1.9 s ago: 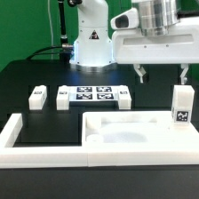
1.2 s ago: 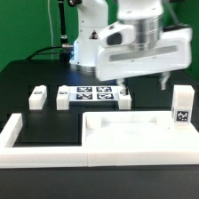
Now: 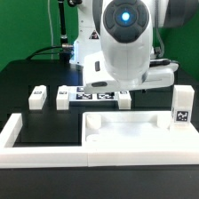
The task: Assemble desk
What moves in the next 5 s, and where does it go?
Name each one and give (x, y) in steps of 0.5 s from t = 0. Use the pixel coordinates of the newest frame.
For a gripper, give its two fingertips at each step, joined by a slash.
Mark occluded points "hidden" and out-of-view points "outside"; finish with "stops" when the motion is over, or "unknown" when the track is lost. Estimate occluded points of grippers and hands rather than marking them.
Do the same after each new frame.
white desk leg: (124, 98) (124, 98) (124, 98) hidden hidden (121, 84) (114, 69) (104, 66) (95, 68) (82, 75) (83, 82)
gripper: (115, 94)/(141, 91) (113, 98)/(139, 96) (110, 103)/(135, 101) (114, 103)/(130, 101) (117, 103)/(128, 102) (116, 88)/(127, 87) (112, 77)/(125, 75) (96, 53)/(111, 50) (93, 58)/(109, 56) (79, 55)/(97, 54) (71, 61)/(88, 61)

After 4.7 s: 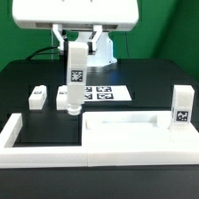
white desk leg: (77, 77) (86, 86) (92, 93) (94, 102) (95, 110) (90, 112) (87, 111) (87, 111) (87, 111) (89, 111) (90, 110)
white square desk top: (138, 132) (138, 132) (138, 132) (138, 132) (137, 132) (131, 132) (128, 132) stops
white desk leg: (182, 113) (182, 113) (182, 113) (182, 113) (181, 113) (175, 113) (171, 113) (171, 113) (171, 113) (172, 113) (172, 113)
gripper: (67, 53)/(84, 54) (74, 64)/(92, 64) (86, 72)/(102, 72) (86, 82)/(103, 81) (86, 89)/(103, 88) (83, 93)/(100, 94) (73, 92)/(102, 94) (69, 93)/(106, 94) (75, 94)/(113, 93) (82, 98)/(119, 94) (71, 97)/(107, 93)

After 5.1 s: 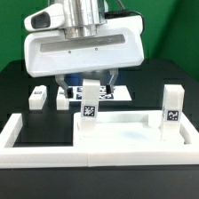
white desk leg: (90, 110) (89, 110) (89, 110) (88, 110) (87, 110) (86, 110) (86, 110) (86, 110) (83, 110) (87, 111) (96, 111)
white square desk top: (129, 132) (133, 131) (137, 131) (137, 131) (137, 131) (137, 131) (137, 131) (137, 131) (131, 131) (133, 131) (138, 132)
white desk leg: (172, 113) (177, 112) (181, 112) (181, 112) (181, 112) (181, 112) (181, 112) (181, 112) (175, 111) (177, 112) (182, 113)
gripper: (75, 97)/(104, 94) (82, 96)/(97, 95) (84, 97)/(95, 99) (84, 97)/(94, 99) (84, 97)/(94, 99) (73, 97)/(103, 99) (66, 96)/(101, 94) (62, 97)/(97, 92) (72, 95)/(89, 94) (78, 94)/(92, 95) (101, 95)/(107, 99)

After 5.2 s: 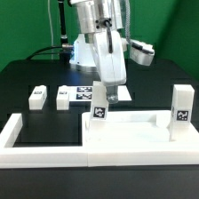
white desk leg: (99, 111) (100, 112) (100, 112) (100, 112) (99, 112) (98, 112) (96, 112) (96, 112) (97, 113) (97, 113) (94, 113)
gripper: (110, 97)/(112, 101) (104, 93)/(114, 100) (92, 94)/(118, 97) (90, 96)/(124, 98) (95, 97)/(108, 99) (107, 98)/(110, 102) (104, 98)/(111, 105) (93, 99)/(119, 104) (81, 95)/(118, 95) (88, 95)/(112, 96) (89, 95)/(101, 98)

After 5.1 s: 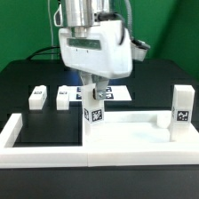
gripper: (89, 95)/(99, 98) (98, 95)/(98, 98) (91, 93)/(104, 99) (83, 95)/(112, 97) (83, 98)/(109, 98) (88, 97)/(100, 99) (97, 97)/(97, 100) (101, 95)/(98, 102) (93, 95)/(110, 100) (70, 98)/(103, 98) (80, 98)/(94, 99)

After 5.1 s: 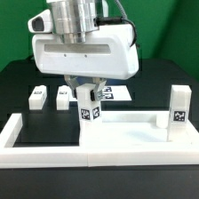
white desk leg: (90, 113) (96, 113) (97, 114) (95, 114) stops
gripper: (81, 97)/(93, 99) (92, 97)/(96, 101) (100, 98)/(95, 102) (98, 96)/(94, 104) (91, 94)/(105, 104) (83, 97)/(112, 103) (92, 98)/(102, 102) (98, 99)/(97, 104) (100, 98)/(94, 103) (105, 93)/(95, 103) (113, 82)/(105, 92)

